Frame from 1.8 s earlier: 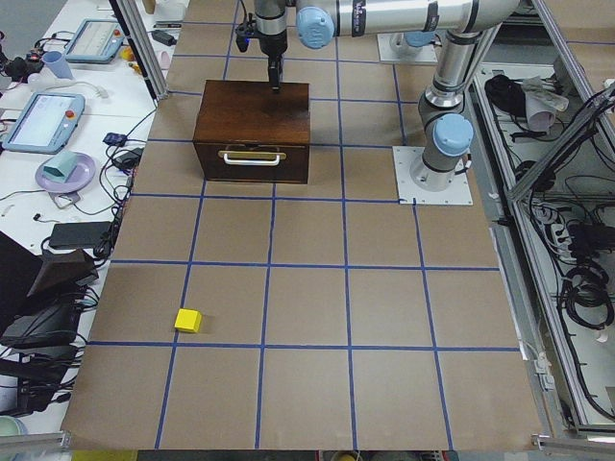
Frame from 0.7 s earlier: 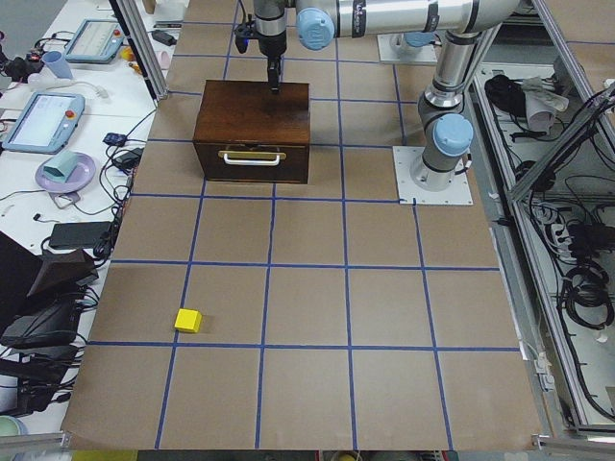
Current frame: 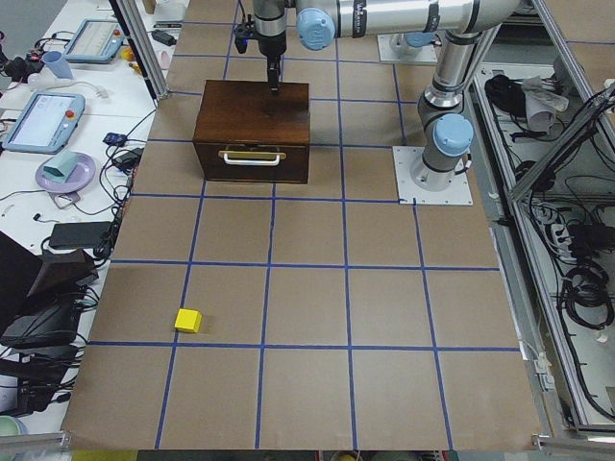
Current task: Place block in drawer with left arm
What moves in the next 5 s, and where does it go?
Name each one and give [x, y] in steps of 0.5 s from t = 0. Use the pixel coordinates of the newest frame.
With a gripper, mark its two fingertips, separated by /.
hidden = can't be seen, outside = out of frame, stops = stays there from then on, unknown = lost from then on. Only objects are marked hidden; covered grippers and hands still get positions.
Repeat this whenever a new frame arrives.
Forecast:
robot's left gripper: [276, 96]/[277, 76] [276, 95]/[278, 75] [273, 101]/[272, 81] [262, 123]/[261, 98] [255, 156]/[257, 129] [248, 177]/[251, 150] [247, 183]/[252, 157] [252, 186]/[257, 160] stops

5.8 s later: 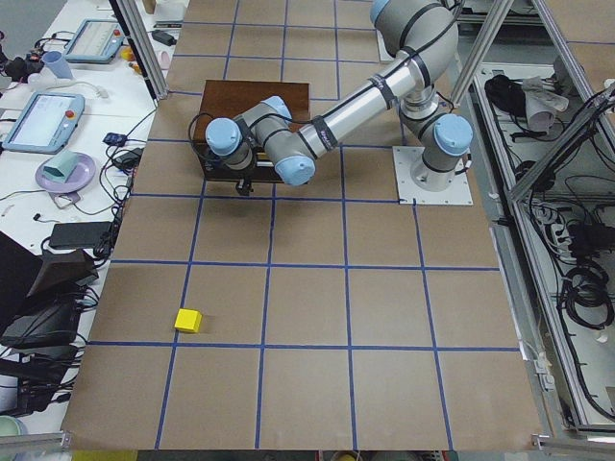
wooden drawer with white handle: [253, 148] [252, 150] [252, 152] [252, 155] [251, 158] [251, 162] [250, 165] [250, 169] [249, 173] stops
robot's left gripper: [251, 190]/[257, 164] [249, 192]/[255, 166] [246, 194]/[253, 168] [246, 201]/[253, 175] [243, 204]/[251, 178] [240, 208]/[248, 182] [238, 214]/[247, 188] [236, 217]/[246, 191] [235, 223]/[244, 196] [234, 224]/[243, 197] [231, 226]/[241, 199]

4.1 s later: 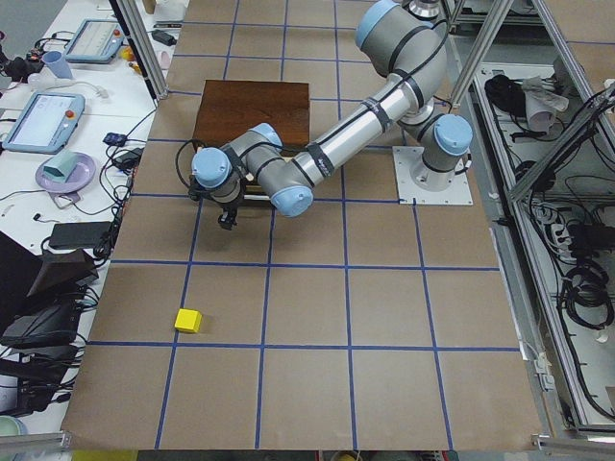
robot's left gripper: [234, 223]/[244, 197] [232, 224]/[242, 198] [231, 226]/[241, 199] [230, 226]/[241, 200] [230, 226]/[240, 200] [234, 223]/[244, 196] [232, 224]/[242, 197] [216, 241]/[227, 212] [205, 278]/[216, 248] [193, 308]/[204, 277] [189, 322]/[200, 292]

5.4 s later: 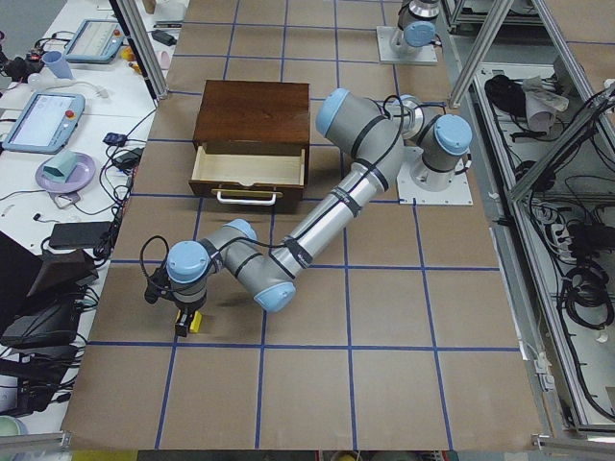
yellow block: [188, 321] [188, 321] [188, 320] [188, 315] [193, 291] [206, 240] [218, 184] [227, 165] [235, 166] [242, 168] [244, 170]
robot's left gripper: [187, 329]/[197, 299] [183, 336]/[194, 306] [185, 336]/[194, 310] [184, 331]/[191, 314] [191, 305]/[197, 287] [209, 250]/[214, 231] [221, 186]/[222, 169] [231, 170]/[231, 154] [239, 166]/[241, 151] [242, 178]/[245, 164] [244, 180]/[247, 159]

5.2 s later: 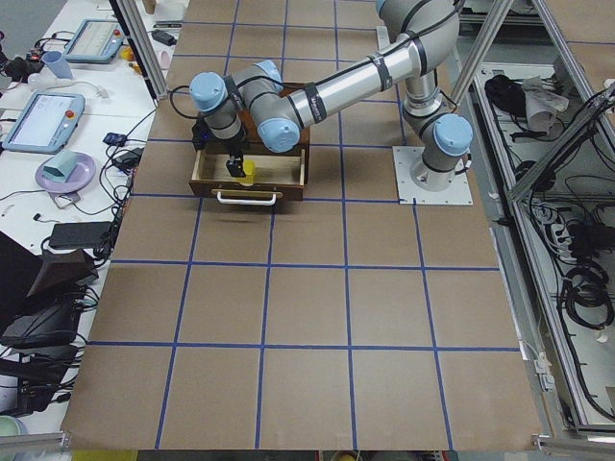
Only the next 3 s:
robot's left gripper: [243, 176]/[248, 151] [238, 152]/[242, 127] [241, 124]/[244, 103] [247, 103]/[250, 84] [257, 94]/[260, 75] [272, 91]/[274, 71] [275, 91]/[277, 72]

